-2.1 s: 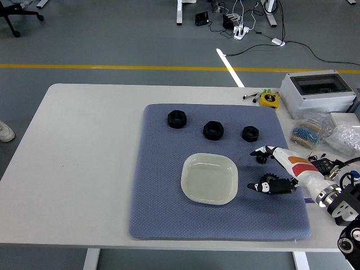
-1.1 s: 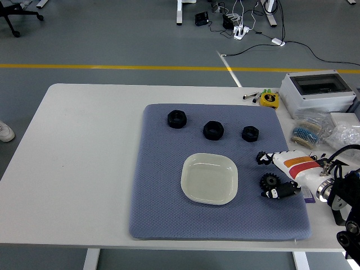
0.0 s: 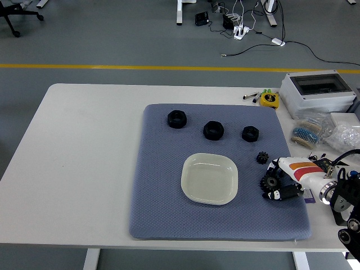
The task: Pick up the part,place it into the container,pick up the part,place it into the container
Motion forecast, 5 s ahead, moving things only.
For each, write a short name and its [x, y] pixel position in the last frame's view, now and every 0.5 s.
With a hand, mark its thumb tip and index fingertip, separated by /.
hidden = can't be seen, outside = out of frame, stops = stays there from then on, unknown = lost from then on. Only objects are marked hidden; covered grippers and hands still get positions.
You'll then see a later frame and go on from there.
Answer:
large black gear: [271, 182] [269, 182] [264, 175] [244, 168] [213, 175] [208, 183] [209, 187] stops
white and black robot hand: [263, 195]/[266, 174] [260, 191]/[264, 174] [255, 184]/[259, 168] [235, 177]/[238, 161] [206, 186]/[207, 168] [201, 194]/[202, 176] [202, 185]/[195, 146] [228, 154]/[228, 120] [248, 160]/[252, 139] [254, 163]/[260, 147] [258, 163]/[264, 151]

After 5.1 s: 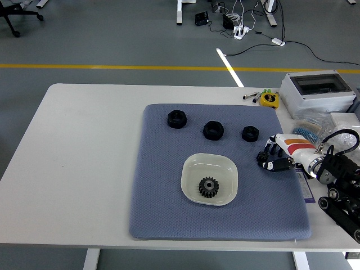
small black gear: [262, 157] [262, 157] [262, 157] [260, 156] [252, 150] [234, 159] [214, 178] [207, 182] stops
white and black robot hand: [258, 163]/[265, 152] [257, 163]/[263, 152] [256, 163]/[262, 152] [254, 161]/[260, 149] [246, 156]/[251, 143] [229, 166]/[232, 152] [211, 187]/[212, 171] [203, 192]/[204, 175] [203, 193]/[203, 176] [203, 194]/[205, 176] [205, 194]/[208, 177]

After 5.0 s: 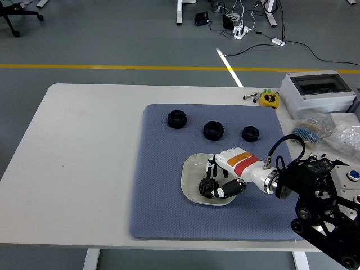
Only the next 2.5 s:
white and black robot hand: [205, 194]/[208, 177] [206, 189]/[209, 173] [209, 183]/[210, 165] [199, 145]/[203, 123] [283, 102]/[272, 64] [314, 87]/[293, 94]

